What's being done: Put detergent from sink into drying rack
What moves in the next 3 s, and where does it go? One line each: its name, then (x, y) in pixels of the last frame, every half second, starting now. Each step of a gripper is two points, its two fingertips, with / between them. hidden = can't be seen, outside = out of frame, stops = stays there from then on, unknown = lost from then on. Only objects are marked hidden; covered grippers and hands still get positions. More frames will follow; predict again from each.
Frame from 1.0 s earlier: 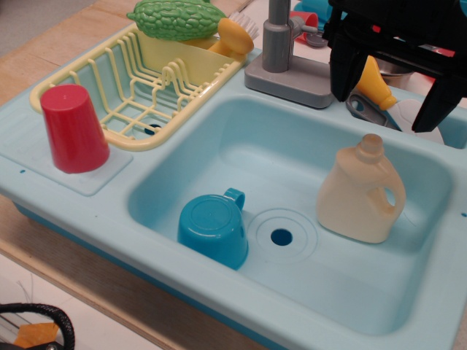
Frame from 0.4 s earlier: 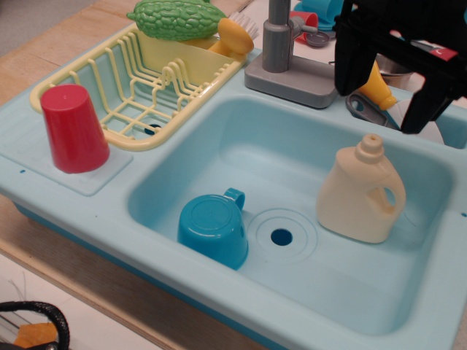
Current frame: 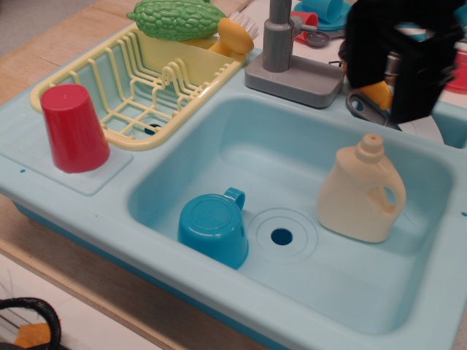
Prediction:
cream detergent bottle: (360, 194) (360, 194) (360, 194) (366, 189) (355, 158) (278, 82) (186, 16)
black robot gripper: (363, 86)/(409, 121) (352, 118)/(390, 158) (341, 149)/(371, 195) (341, 179)/(362, 213) (332, 150)/(360, 182) (254, 68)/(284, 98) (170, 2)/(193, 28)

